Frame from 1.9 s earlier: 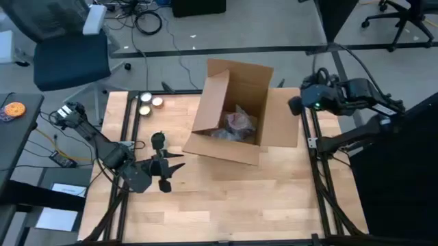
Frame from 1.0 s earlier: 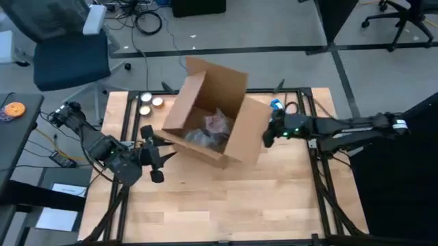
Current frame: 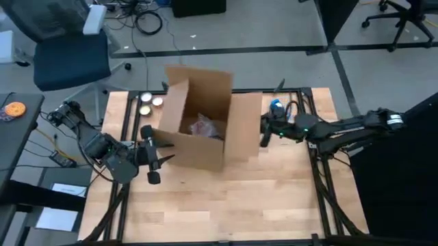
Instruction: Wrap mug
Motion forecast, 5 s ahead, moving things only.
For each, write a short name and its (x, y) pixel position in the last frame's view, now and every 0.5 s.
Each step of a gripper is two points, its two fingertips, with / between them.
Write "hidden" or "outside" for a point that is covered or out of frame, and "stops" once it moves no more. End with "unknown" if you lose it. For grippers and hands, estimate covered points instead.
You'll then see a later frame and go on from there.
brown cardboard box: (203, 123) (203, 123) (202, 124) (202, 126) (205, 121) (209, 117) stops
bubble-wrapped mug: (203, 131) (206, 132) (206, 134) (206, 134) (211, 131) (216, 127) (216, 126) (216, 126) (216, 126) (216, 126) hidden
left gripper: (174, 145)/(175, 155) (166, 156)/(163, 166) (157, 141)/(156, 151) (149, 110)/(152, 120) (154, 119)/(151, 130) (158, 127)/(151, 140) (144, 93)/(146, 111) (163, 85)/(170, 94) (200, 98)/(203, 104) (203, 94)/(206, 100) (185, 94)/(187, 102)
right gripper: (249, 122)/(249, 124) (246, 129)/(246, 131) (245, 130)/(245, 132) (244, 127)/(244, 130) (243, 128)/(243, 130) (242, 129)/(242, 131) (241, 128)/(241, 131) (241, 126)/(241, 128) (241, 127)/(241, 129) (229, 112)/(229, 114) (214, 113)/(214, 115)

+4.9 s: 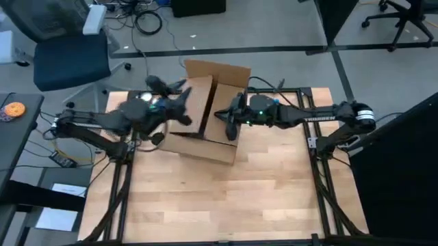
brown cardboard box: (209, 116) (209, 116) (209, 116) (209, 116) (212, 116) (216, 116) (220, 114) (224, 111) (225, 110) (236, 117) (247, 123)
left gripper: (188, 79)/(192, 87) (174, 152)/(169, 163) (172, 162)/(169, 172) (172, 160)/(170, 170) (172, 158)/(170, 168) (179, 138)/(180, 147) (189, 120)/(192, 128) (194, 111)/(198, 118) (190, 98)/(194, 106) (200, 101)/(204, 109) (210, 105)/(214, 113)
right gripper: (214, 113)/(214, 115) (214, 113)/(214, 115) (215, 104)/(215, 106) (205, 95)/(205, 97) (202, 98)/(202, 100) (205, 100)/(205, 102) (212, 98)/(212, 100) (217, 96)/(217, 98) (211, 100)/(211, 103) (234, 87)/(233, 89) (256, 73)/(254, 75)

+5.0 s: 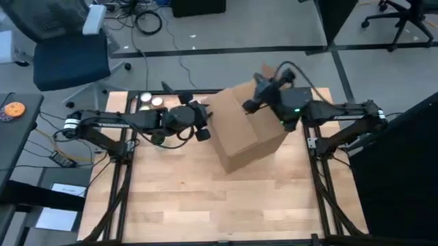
brown cardboard box: (247, 123) (249, 123) (250, 123) (251, 123) (246, 125) (236, 127) (226, 129) (221, 128) (225, 120) (225, 106) (225, 98)
left gripper: (210, 105)/(214, 113) (211, 105)/(214, 113) (211, 105)/(215, 113) (214, 107)/(217, 115) (212, 106)/(215, 114) (201, 103)/(205, 111) (191, 100)/(195, 107) (188, 96)/(192, 103) (192, 85)/(195, 92) (186, 68)/(191, 74) (180, 64)/(186, 70)
right gripper: (256, 73)/(254, 75) (281, 62)/(279, 64) (296, 49)/(294, 51) (300, 42)/(298, 43) (274, 66)/(272, 68) (259, 84)/(258, 86) (245, 102)/(244, 104) (233, 121)/(233, 123) (225, 114)/(225, 116) (223, 97)/(223, 99) (223, 86)/(223, 88)

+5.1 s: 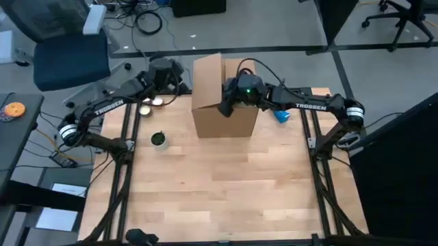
left gripper: (179, 64)/(185, 70) (177, 85)/(182, 91) (176, 106)/(178, 113) (175, 128)/(175, 135) (175, 129)/(176, 135) (175, 130)/(176, 136) (172, 126)/(174, 133) stops
right gripper: (222, 84)/(222, 86) (234, 106)/(234, 108) (246, 128)/(246, 130) (257, 150)/(257, 152) (266, 143)/(266, 145) (270, 139)/(270, 141) stops

